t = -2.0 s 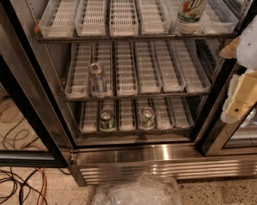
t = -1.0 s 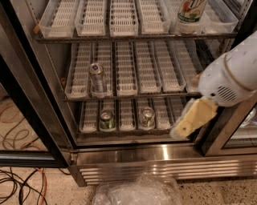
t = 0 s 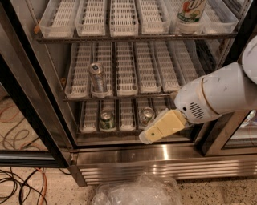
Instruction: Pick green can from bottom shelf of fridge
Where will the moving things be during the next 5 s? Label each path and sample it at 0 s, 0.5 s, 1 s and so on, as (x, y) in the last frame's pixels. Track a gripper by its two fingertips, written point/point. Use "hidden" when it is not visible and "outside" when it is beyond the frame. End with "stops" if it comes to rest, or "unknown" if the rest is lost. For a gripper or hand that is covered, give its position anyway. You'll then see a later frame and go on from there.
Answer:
robot gripper: (142, 139)/(170, 95) (118, 151)/(153, 112) (94, 163)/(135, 128) (77, 170)/(122, 139) (70, 166)/(119, 136) (67, 161)/(117, 135) (70, 153)/(120, 133) (76, 140)/(124, 126) (79, 133)/(126, 123) (83, 127)/(129, 119) (80, 126)/(125, 120)

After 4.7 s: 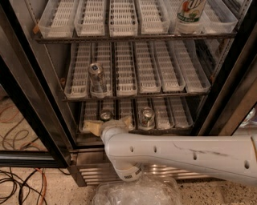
robot gripper: (84, 125)/(130, 117) (78, 127)/(123, 122) (71, 129)/(115, 126) (68, 129)/(110, 129) (76, 127)/(116, 131) (82, 127)/(122, 133) (83, 127)/(123, 134) (84, 124)/(123, 133) (88, 119)/(126, 130) (89, 119)/(128, 127) (92, 117)/(127, 126)

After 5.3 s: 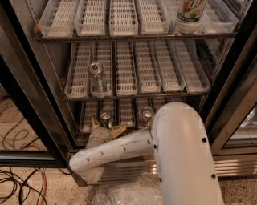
robot gripper: (94, 116)/(126, 125) (94, 116)/(122, 122) (94, 116)/(118, 119) (94, 116)/(118, 119) (94, 116)/(118, 119) (94, 116)/(118, 119) (94, 116)/(118, 119) (94, 116)/(120, 120) (93, 116)/(124, 123) (88, 117)/(125, 124) (86, 116)/(123, 121)

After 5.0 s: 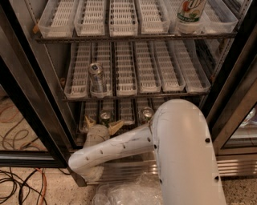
green can: (107, 120) (107, 120) (105, 119) (105, 118) (106, 117) (105, 116) (104, 116) (103, 117) (102, 121) (104, 125) (106, 129)
robot gripper: (86, 116)/(123, 121) (88, 115)/(121, 118) (94, 115)/(116, 115) (95, 114)/(116, 115) (95, 114)/(116, 115) (95, 113)/(115, 114) (94, 113)/(115, 114) (92, 115)/(114, 115) (92, 119)/(113, 118) (93, 124)/(115, 121) (94, 128)/(116, 124)

